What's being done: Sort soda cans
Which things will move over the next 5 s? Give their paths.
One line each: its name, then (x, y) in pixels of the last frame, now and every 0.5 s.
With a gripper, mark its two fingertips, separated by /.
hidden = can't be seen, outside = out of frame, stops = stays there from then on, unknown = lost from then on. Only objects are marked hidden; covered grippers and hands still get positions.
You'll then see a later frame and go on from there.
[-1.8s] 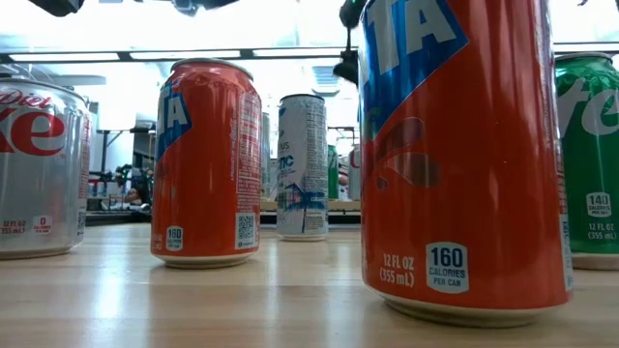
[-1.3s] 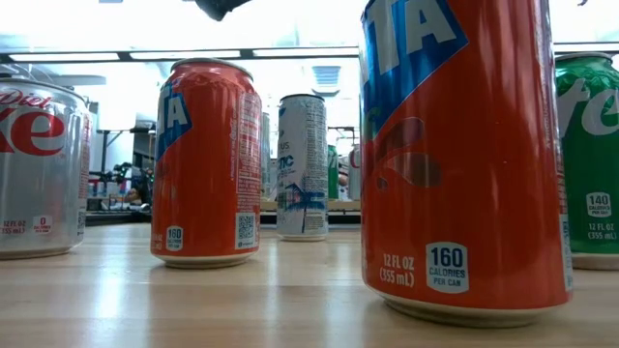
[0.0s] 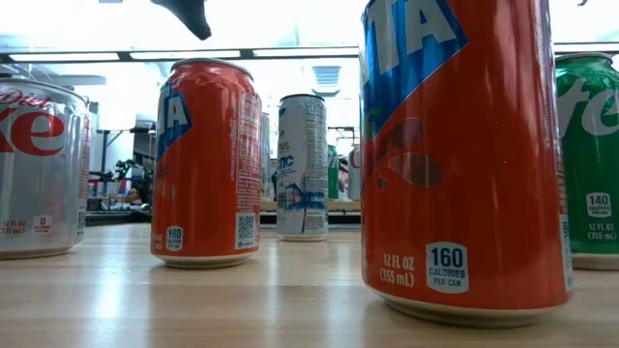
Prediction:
red Fanta can: (207, 162) (207, 162) (207, 162) (208, 163) (209, 164) (213, 144) (220, 92) (228, 41) (228, 19) (219, 42) (209, 66)
robot's left gripper: (209, 39)/outside (212, 53)/(192, 9) (232, 49)/outside (237, 77)/(216, 27) (234, 123)/(212, 90) (236, 121)/(225, 99) (243, 36)/outside outside (215, 11)/(233, 5) (202, 42)/(223, 38) (204, 49)/(224, 46)

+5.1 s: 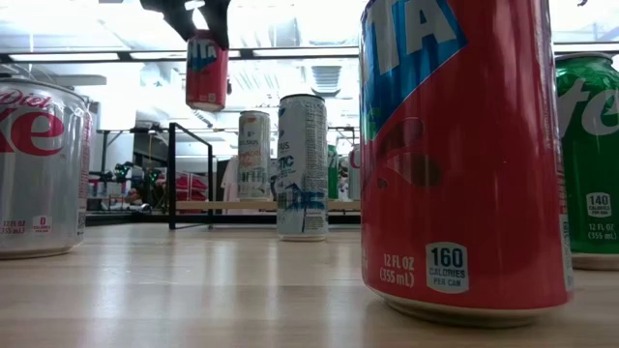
red Fanta can: (207, 71) (209, 87) (211, 108) (209, 127) (212, 138) (212, 141) (213, 145) (215, 149) (218, 148) stops
robot's left gripper: (203, 54)/(223, 51) (208, 69)/(228, 67) (207, 90)/(227, 91) (207, 106)/(227, 108) (208, 115)/(230, 117) (210, 118)/(231, 121) (212, 124)/(233, 127) (214, 124)/(235, 127) stops

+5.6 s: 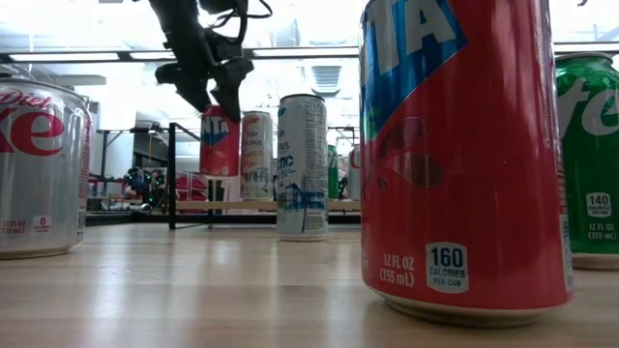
red Fanta can: (221, 142) (219, 147) (216, 151) (215, 154) (214, 156) (213, 159) stops
robot's left gripper: (216, 120)/(236, 121) (214, 124)/(234, 125) (212, 130)/(232, 132) (212, 134)/(232, 136) (211, 133)/(232, 136) (209, 136)/(230, 139) (209, 136)/(231, 139) (210, 135)/(232, 138) (209, 135)/(232, 138) (210, 140)/(232, 145) (208, 140)/(234, 145)

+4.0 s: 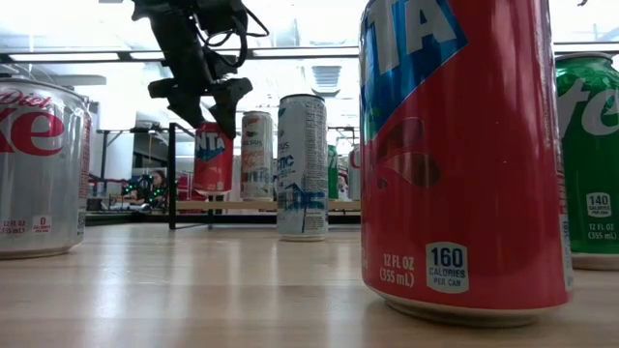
robot's left gripper: (209, 135)/(232, 138) (210, 140)/(232, 145) (208, 140)/(234, 145) (208, 139)/(234, 144) (213, 115)/(238, 120) (233, 82)/(232, 89) (197, 130)/(197, 131) (204, 136)/(204, 136) (211, 137)/(211, 137) (212, 138)/(212, 138) (216, 139)/(216, 139)

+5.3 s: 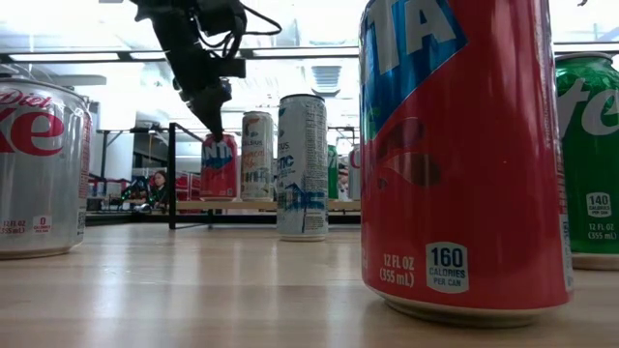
robot's left gripper: (221, 138)/(221, 138) (222, 139)/(222, 139) (223, 139)/(223, 139) (227, 139)/(227, 139) (223, 131)/(223, 131) (235, 107)/(235, 107) (229, 126)/(229, 126) (227, 139)/(227, 139) stops

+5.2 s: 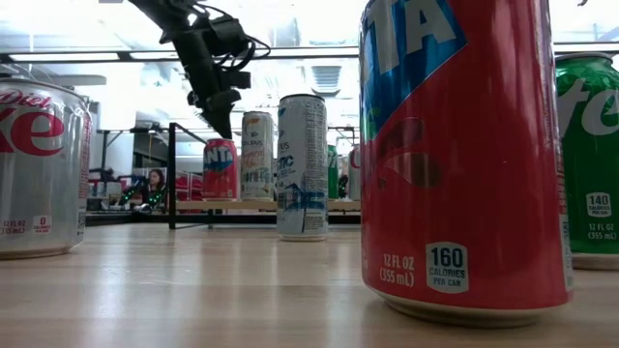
robot's left gripper: (229, 143)/(229, 143) (233, 142)/(233, 142) (218, 126)/(218, 126) (218, 136)/(218, 136) (215, 148)/(215, 148) (219, 148)/(219, 148) (217, 148)/(217, 148) (218, 148)/(218, 148) (228, 102)/(228, 102) (254, 51)/(254, 51) outside
robot's right gripper: (397, 63)/(397, 63) (397, 63)/(397, 63) (397, 63)/(397, 63) (397, 63)/(397, 63) (396, 63)/(396, 63) (396, 63)/(396, 63) (397, 63)/(397, 63) (397, 63)/(397, 63) (397, 63)/(397, 63) (381, 42)/(381, 42) (375, 5)/(375, 5)

